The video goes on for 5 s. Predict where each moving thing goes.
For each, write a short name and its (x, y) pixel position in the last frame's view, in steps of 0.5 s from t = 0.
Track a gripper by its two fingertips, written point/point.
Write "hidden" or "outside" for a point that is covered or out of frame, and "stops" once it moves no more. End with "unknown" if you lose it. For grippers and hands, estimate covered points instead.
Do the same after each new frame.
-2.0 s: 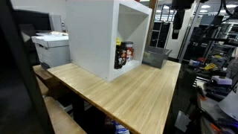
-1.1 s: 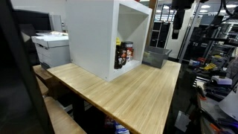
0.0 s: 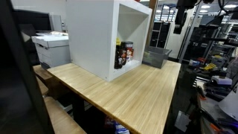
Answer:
black robot gripper: (176, 33)/(178, 34) (179, 28)/(184, 31) (183, 25)/(189, 30) (184, 22)/(190, 28) (181, 19)/(188, 26) (178, 18)/(185, 25) (178, 18)/(185, 25) (177, 19)/(185, 26) (177, 24)/(186, 28) (176, 28)/(185, 30) (174, 31)/(182, 30)

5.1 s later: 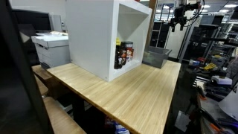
black robot gripper: (173, 31)/(181, 30) (168, 31)/(177, 30) (164, 31)/(172, 31) (159, 31)/(167, 31) (156, 31)/(164, 31) (156, 31)/(164, 31) (155, 31)/(163, 31) (152, 32)/(160, 32) (149, 32)/(157, 32) (146, 32)/(154, 32) (144, 33)/(152, 33)

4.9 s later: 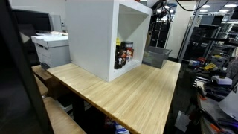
black robot gripper: (145, 33)/(153, 33) (141, 33)/(150, 33) (139, 33)/(147, 33) (138, 32)/(146, 33) (137, 32)/(145, 32) (136, 33)/(144, 34) (135, 35)/(143, 36) (135, 36)/(142, 37) (135, 37)/(142, 38) (135, 40)/(143, 40) (135, 43)/(143, 44)

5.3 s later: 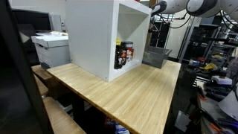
black robot gripper: (136, 45)/(143, 46) (136, 47)/(144, 48) (137, 49)/(144, 50) (137, 50)/(144, 51) (137, 50)/(144, 51) (137, 50)/(144, 52) (136, 51)/(144, 52) (136, 52)/(143, 53) stops

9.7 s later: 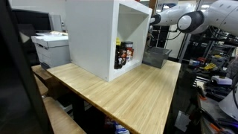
black robot gripper: (135, 56)/(142, 57) (135, 56)/(142, 57) (135, 55)/(142, 57) (135, 55)/(142, 56) (135, 54)/(142, 55) (136, 52)/(142, 53) (136, 51)/(143, 52) stops

